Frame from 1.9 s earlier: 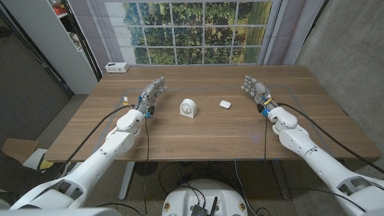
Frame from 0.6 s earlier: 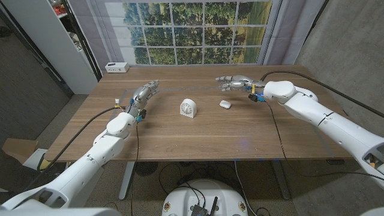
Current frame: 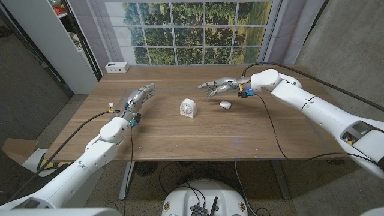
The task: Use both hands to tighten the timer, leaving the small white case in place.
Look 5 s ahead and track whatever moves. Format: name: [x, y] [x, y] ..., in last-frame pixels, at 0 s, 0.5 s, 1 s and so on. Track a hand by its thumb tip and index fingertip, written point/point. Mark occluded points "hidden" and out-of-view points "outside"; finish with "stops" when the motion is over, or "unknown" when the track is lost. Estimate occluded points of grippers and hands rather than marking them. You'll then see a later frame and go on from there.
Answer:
white dial timer: [188, 108] [188, 108] [188, 108] [188, 108] [188, 108] [188, 108] [188, 108] [190, 109] [192, 109] [194, 107] [194, 102]
left robot hand: [154, 94]/[154, 84] [152, 95]/[152, 85] [152, 95]/[153, 86] [154, 95]/[154, 86] [154, 95]/[155, 86] [154, 94]/[155, 85] [155, 95]/[157, 85] [156, 95]/[158, 85] [158, 94]/[159, 85] [161, 90]/[162, 83] [168, 88]/[167, 80]
right robot hand: [209, 96]/[198, 87] [202, 103]/[188, 92] [198, 105]/[181, 96] [196, 106]/[177, 99] [196, 107]/[178, 101] [198, 108]/[179, 102] [199, 109]/[179, 103] [198, 110]/[180, 105] [200, 109]/[183, 106] [201, 106]/[185, 102] [201, 98]/[186, 95]

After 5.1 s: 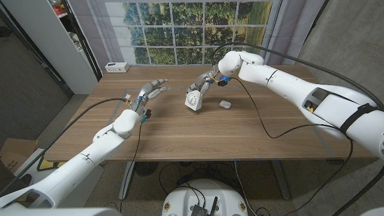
white dial timer: [194, 100] [193, 96] [192, 93] [191, 89] stops
left robot hand: [170, 88]/[168, 80] [174, 88]/[174, 80] [178, 87]/[180, 80] [182, 87]/[186, 80] [183, 87]/[187, 80] [183, 87]/[187, 81] [184, 87]/[187, 80] [185, 86]/[188, 78] [186, 86]/[191, 80] [186, 85]/[194, 80] [190, 80]/[196, 76]
right robot hand: [201, 97]/[187, 94] [200, 94]/[187, 89] [199, 92]/[188, 85] [197, 89]/[189, 81] [197, 89]/[189, 81] [197, 88]/[189, 81] [197, 88]/[189, 81] [196, 89]/[189, 81] [197, 89]/[190, 82] [198, 89]/[192, 82] [199, 88]/[193, 81]

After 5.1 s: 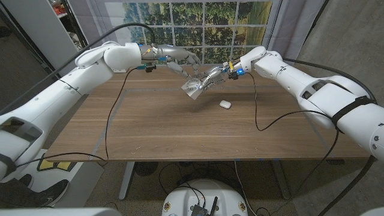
white dial timer: [193, 88] [192, 85] [189, 81] [188, 81] [189, 81] [191, 82] [192, 83] [192, 84] [193, 84] [194, 86] [194, 88]
right robot hand: [200, 88]/[193, 80] [199, 84]/[193, 77] [196, 79]/[192, 75] [196, 79]/[192, 75] [196, 79]/[193, 76] [198, 80]/[194, 76] stops

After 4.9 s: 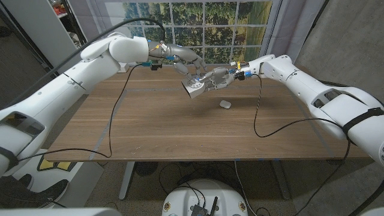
white dial timer: [194, 88] [194, 89] [194, 89] [196, 89] [197, 89] [199, 89] [201, 93] [202, 98] [202, 103] [203, 107] [204, 110]
left robot hand: [193, 80]/[199, 77] [194, 83]/[199, 77] [194, 82]/[199, 77] [195, 75]/[200, 70] [196, 68]/[201, 64] [197, 61]/[202, 58] [189, 58]/[193, 54] [181, 59]/[184, 54] [174, 63]/[176, 60] [173, 66]/[176, 63] [175, 67]/[177, 63]
right robot hand: [200, 80]/[199, 79] [200, 81]/[199, 80] [200, 81]/[199, 80] [201, 81]/[199, 80] [202, 81]/[199, 79] [203, 82]/[199, 79] [205, 86]/[197, 83] [204, 93]/[196, 89] [202, 101]/[195, 96] [202, 105]/[195, 102] [202, 107]/[194, 104]

